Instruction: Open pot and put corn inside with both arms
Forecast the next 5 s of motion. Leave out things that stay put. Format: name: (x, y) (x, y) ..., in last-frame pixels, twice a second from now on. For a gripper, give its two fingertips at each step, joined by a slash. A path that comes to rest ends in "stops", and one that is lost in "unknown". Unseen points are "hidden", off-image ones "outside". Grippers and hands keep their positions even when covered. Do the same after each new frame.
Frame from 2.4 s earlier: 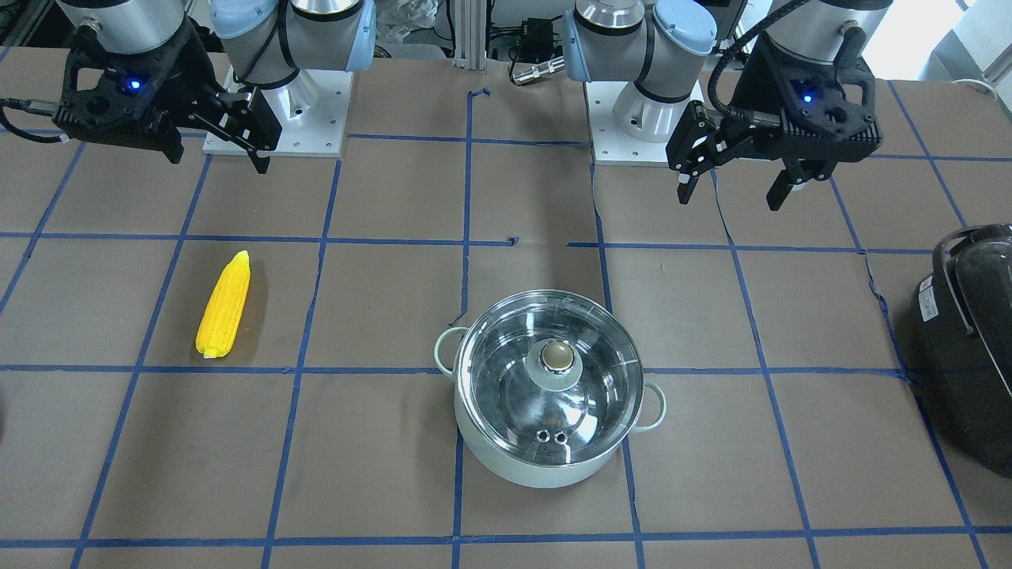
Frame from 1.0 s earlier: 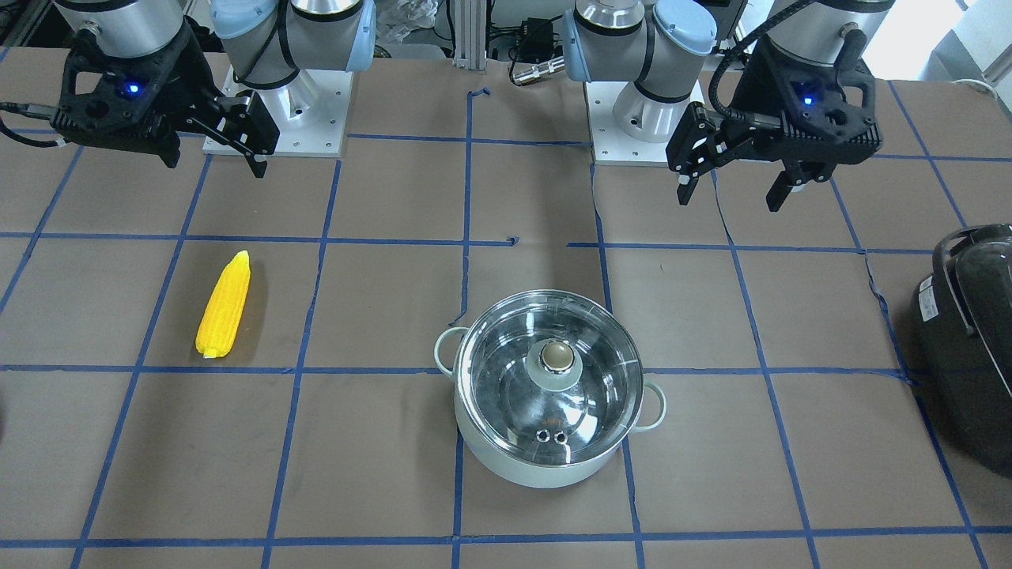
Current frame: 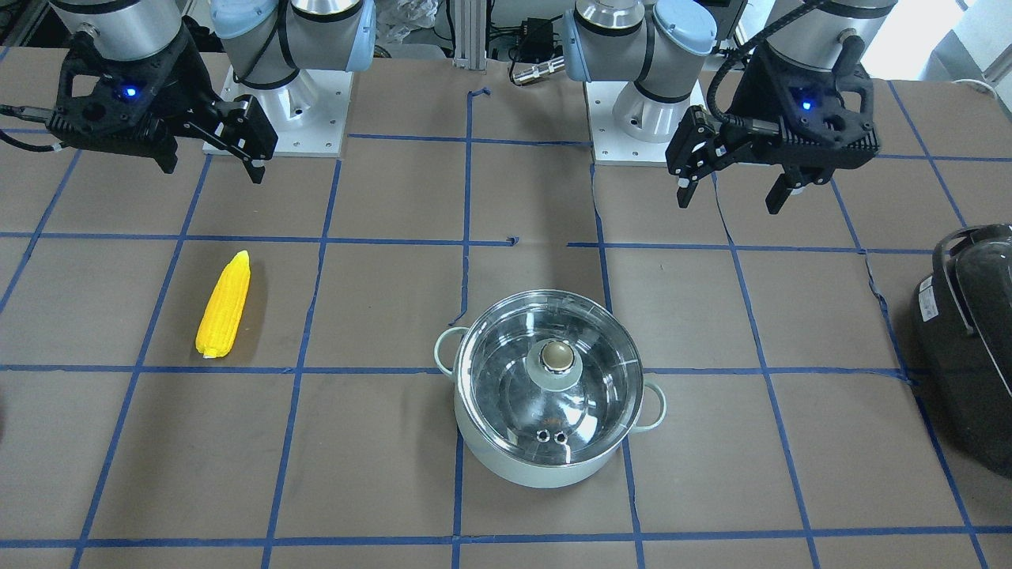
glass pot lid: (549, 375) (549, 375) (549, 375) (549, 375) (549, 375) (549, 375) (554, 373) (575, 371) (660, 378) (745, 385) (789, 388)
yellow corn cob: (223, 305) (223, 305) (223, 305) (223, 305) (223, 305) (223, 305) (223, 305) (223, 305) (223, 305) (223, 305) (241, 318)
robot's left gripper: (763, 210)/(682, 205) (688, 233)/(608, 229) (606, 308)/(531, 308) (581, 343)/(510, 343) (586, 361)/(516, 362) (583, 366)/(520, 368) (573, 367)/(536, 368) (611, 351)/(573, 354) (773, 345)/(736, 347) (828, 371)/(793, 369) (814, 383)/(782, 382)
robot's right gripper: (258, 178)/(177, 168) (256, 178)/(175, 168) (255, 178)/(174, 168) (252, 179)/(171, 168) (221, 202)/(143, 186) (195, 251)/(125, 231) (224, 299)/(158, 294) (241, 314)/(180, 312) (251, 327)/(197, 325) (249, 321)/(219, 320) (231, 332)/(204, 330)

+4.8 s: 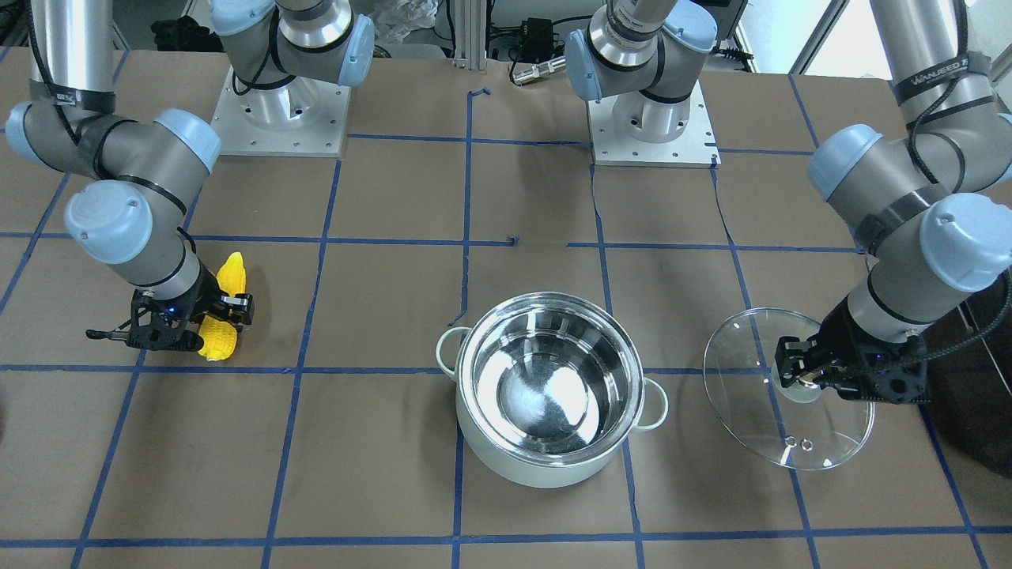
yellow corn cob: (223, 305) (260, 332) (297, 358) (379, 372) (486, 377) (538, 382) (541, 388) (544, 393) stops
robot's left gripper: (817, 383)/(784, 381) (813, 381)/(781, 381) (814, 380)/(783, 380) (812, 381)/(782, 381) (809, 382)/(779, 382) (821, 381)/(772, 382) (834, 365)/(774, 366) (834, 306)/(766, 305) (781, 236)/(705, 236) (740, 189)/(659, 185) (734, 188)/(652, 182)
robot's right gripper: (241, 325)/(214, 324) (223, 342)/(194, 339) (273, 375)/(248, 369) (390, 405)/(363, 398) (499, 404)/(471, 400) (556, 385)/(531, 386) (572, 379)/(514, 388) (562, 356)/(492, 366) (421, 328)/(343, 326) (297, 241)/(219, 238) (277, 200)/(198, 195)

